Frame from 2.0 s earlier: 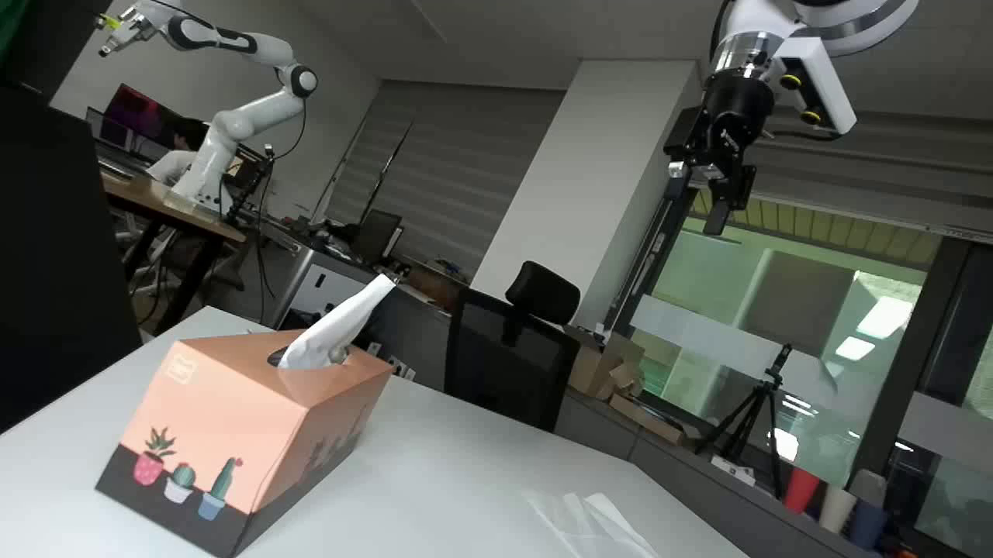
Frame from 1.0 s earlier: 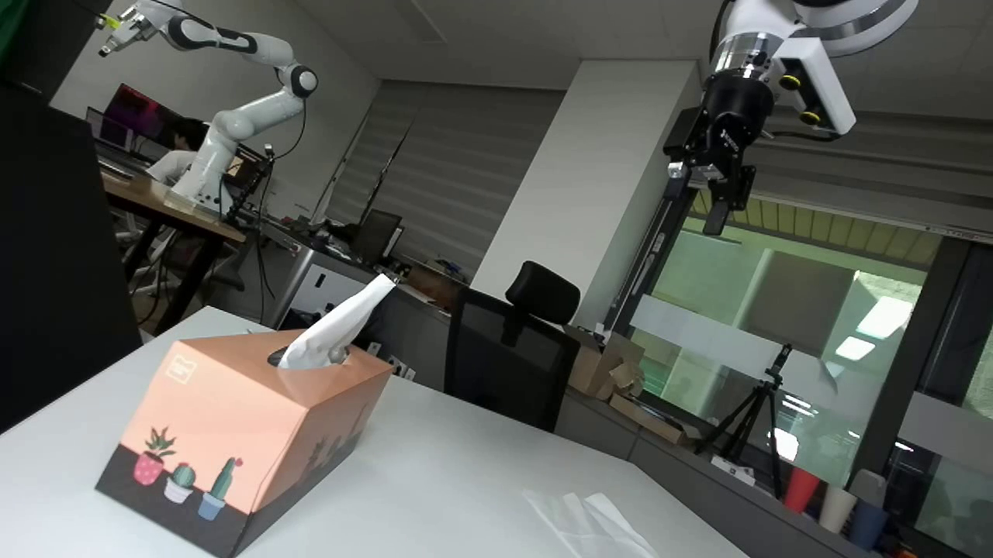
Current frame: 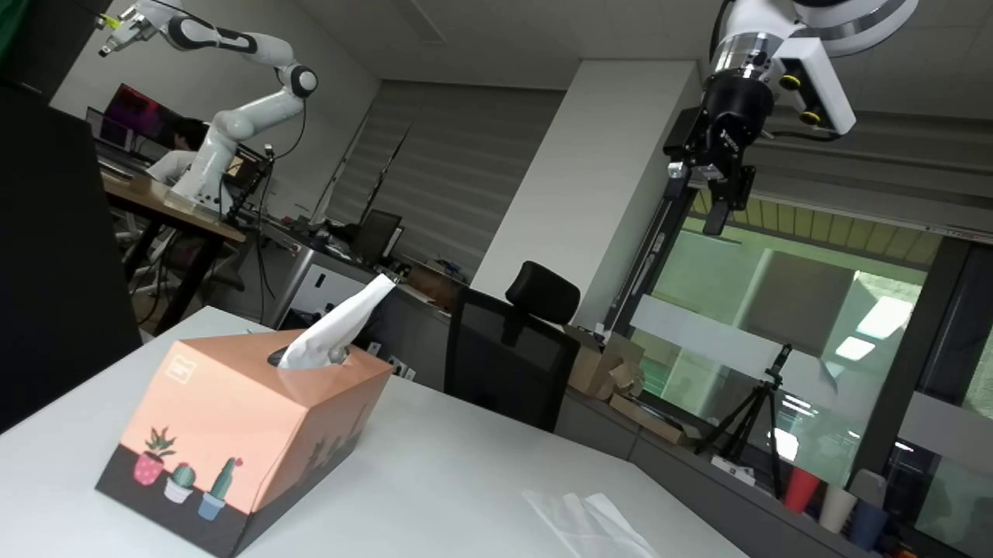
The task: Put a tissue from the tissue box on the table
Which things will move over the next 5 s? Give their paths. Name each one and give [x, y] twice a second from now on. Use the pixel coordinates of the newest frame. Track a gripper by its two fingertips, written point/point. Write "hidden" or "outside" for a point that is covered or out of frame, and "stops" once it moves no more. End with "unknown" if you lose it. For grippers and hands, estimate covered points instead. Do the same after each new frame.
white tissue: [334, 330] [334, 330] [334, 330] [334, 330] [334, 330] [334, 330] [333, 328] [333, 325] [332, 321] [334, 317] [361, 301]
gripper: [708, 233]/[673, 201] [700, 241]/[663, 213] [625, 278]/[579, 251] [526, 281]/[474, 241] [517, 279]/[465, 238] [513, 282]/[462, 241] [458, 302]/[410, 257] [379, 309]/[334, 254] [348, 298]/[323, 270] [359, 277]/[358, 276] [398, 246]/[397, 246]

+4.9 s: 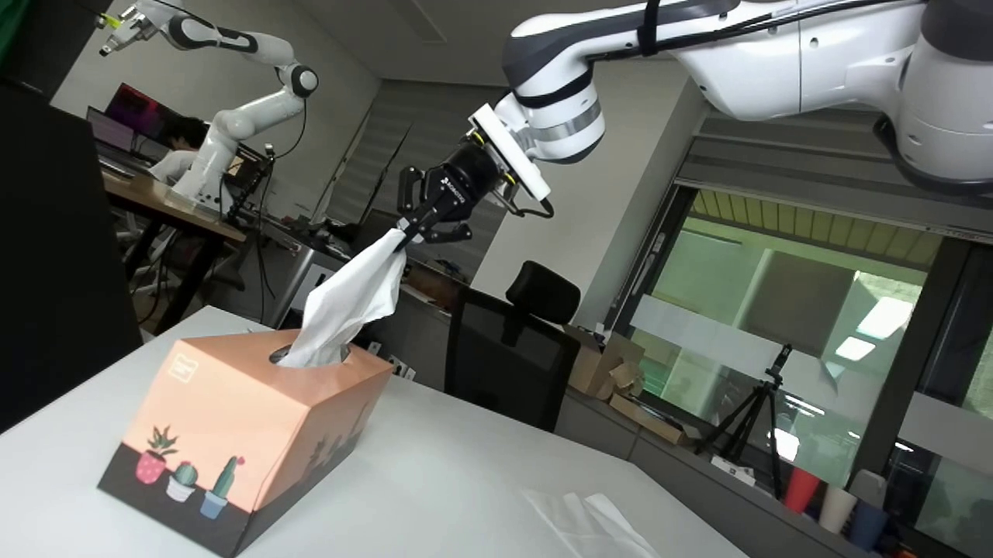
white tissue: [349, 301] [441, 305] [532, 310] [622, 366] [702, 416] [712, 430] [692, 423] [712, 445] [732, 467] [737, 489] [681, 507]
gripper: [390, 252]/[390, 252] [475, 216]/[475, 216] [573, 268]/[573, 268] [657, 328]/[656, 328] [714, 351]/[714, 352] [715, 363]/[715, 363] [715, 361]/[715, 361] [755, 376]/[755, 376] [780, 383]/[780, 383] [747, 419]/[747, 419] [713, 438]/[706, 445]

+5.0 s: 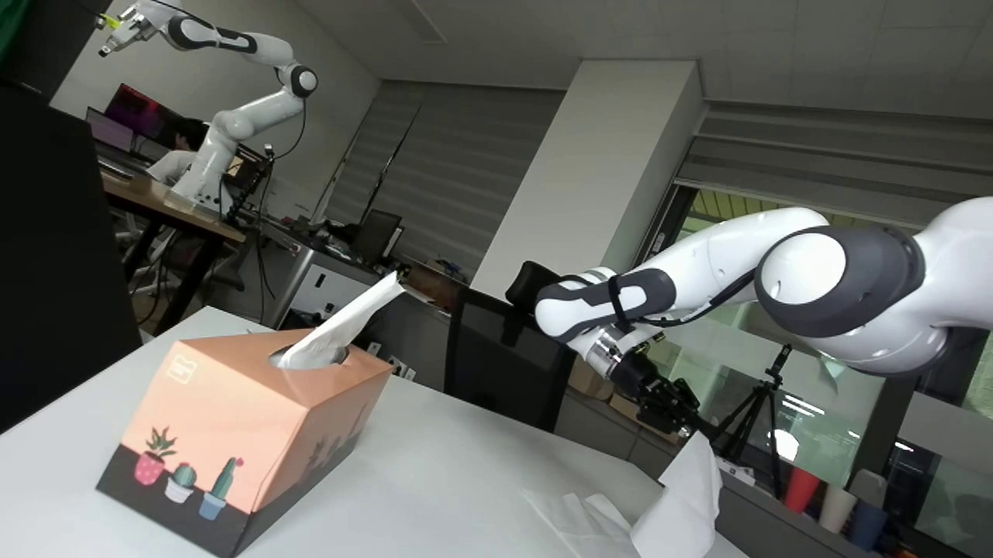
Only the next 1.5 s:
white tissue: [681, 507] [652, 511] [638, 524] [638, 524]
gripper: [713, 438]/[706, 445] [685, 431]/[657, 447] [665, 432]/[620, 444] [665, 434]/[619, 445]

